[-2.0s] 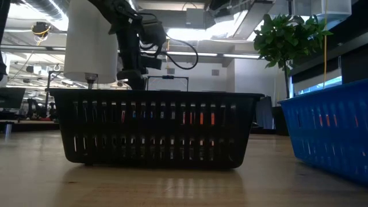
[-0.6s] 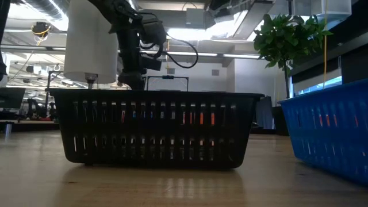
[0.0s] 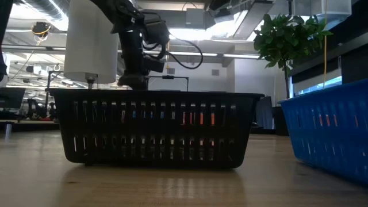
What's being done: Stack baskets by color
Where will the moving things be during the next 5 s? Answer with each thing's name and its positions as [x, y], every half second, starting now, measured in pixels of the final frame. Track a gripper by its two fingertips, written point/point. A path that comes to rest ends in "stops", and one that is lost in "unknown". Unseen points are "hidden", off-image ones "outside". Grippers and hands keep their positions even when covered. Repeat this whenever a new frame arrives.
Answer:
robot's left gripper: [144, 99]/[143, 100] [144, 103]/[143, 104] [147, 94]/[146, 95] [145, 32]/[145, 31] [122, 1]/outside outside outside stops
robot's right gripper: [212, 8]/[210, 7] [212, 8]/[210, 7] [212, 8]/[210, 7] outside outside outside outside outside outside/[314, 19] [309, 39]/[287, 51] [319, 84]/[295, 89]

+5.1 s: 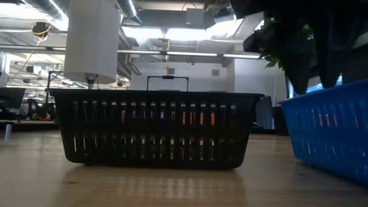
blue plastic basket: [348, 132] [348, 132] [334, 99] [275, 40] [201, 31] [193, 44] [191, 43] stops
robot's left gripper: outside outside outside outside outside outside [171, 11]/[168, 14] [172, 20]/[169, 24] [173, 34]/[171, 38] [172, 40]/[171, 41] [172, 40]/[171, 40]
robot's right gripper: [320, 89]/[296, 94] [327, 132]/[301, 132] [297, 125]/[296, 125] [240, 39]/[240, 39] [204, 40]/[204, 40] [199, 42]/[199, 42] [198, 41]/[198, 41] stops

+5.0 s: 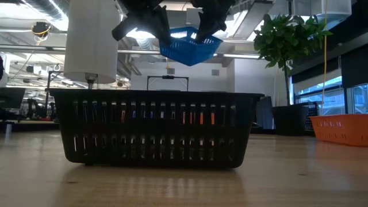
blue plastic basket: [190, 46] [190, 45] [185, 48] [167, 64] [155, 80] [152, 92] [151, 102] [151, 105] stops
robot's left gripper: [172, 40]/[171, 40] [171, 41]/[171, 41] [169, 43]/[169, 43] [156, 59]/[156, 59] [150, 73]/[150, 73] [146, 85]/[146, 85] [144, 94]/[144, 94] [144, 95]/[144, 95] [144, 95]/[144, 95] [153, 69]/[153, 69] [134, 33]/[134, 33]
robot's right gripper: [196, 40]/[196, 40] [195, 40]/[195, 40] [193, 34]/[194, 36] [204, 8]/[205, 11] [207, 2]/[208, 5] [207, 3]/[208, 5] [207, 3]/[208, 5] [207, 3]/[207, 5] [207, 2]/[207, 5] [217, 8]/[216, 11] outside

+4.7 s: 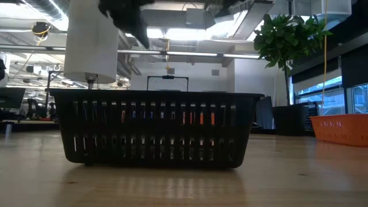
orange plastic basket: [347, 129] [347, 129] [347, 129] [347, 129] [347, 129] [347, 129] [347, 129] [347, 129] [338, 125] [297, 106] [256, 86]
robot's left gripper: [149, 46]/[149, 46] [124, 23]/[124, 23] [120, 19]/[120, 19] stops
robot's right gripper: [224, 4]/[223, 7] outside [294, 25]/[294, 25] [336, 55]/[340, 56] [341, 95]/[351, 93] [324, 107]/[336, 107] [318, 112]/[330, 110] [317, 118]/[328, 115] [327, 128]/[335, 126] [301, 122]/[301, 122] [239, 74]/[239, 74]

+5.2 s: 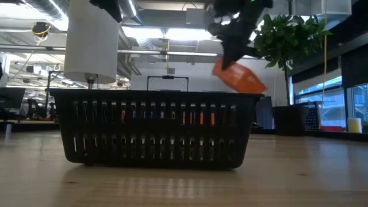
orange plastic basket: [239, 78] [224, 90] [208, 102] [205, 105] [206, 107] stops
robot's right gripper: [222, 68]/[222, 68] [196, 81]/[196, 81] [194, 97]/[194, 97] [195, 98]/[195, 98] [202, 99]/[202, 99] [203, 99]/[203, 99] [203, 99]/[205, 100] [204, 87]/[207, 88] [226, 88]/[226, 88] [243, 109]/[243, 109] [234, 112]/[234, 112]

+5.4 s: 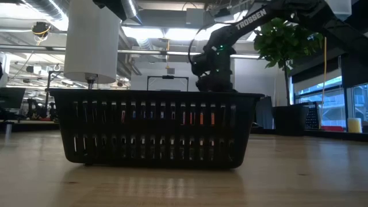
robot's left gripper: [126, 17]/[126, 17] [126, 17]/[126, 17] [95, 30]/[95, 30] [8, 6]/[7, 5] outside outside outside outside outside outside outside
robot's right gripper: [220, 112]/[220, 112] [204, 111]/[204, 111] [201, 64]/[201, 64] [197, 13]/[197, 13] outside outside outside stops

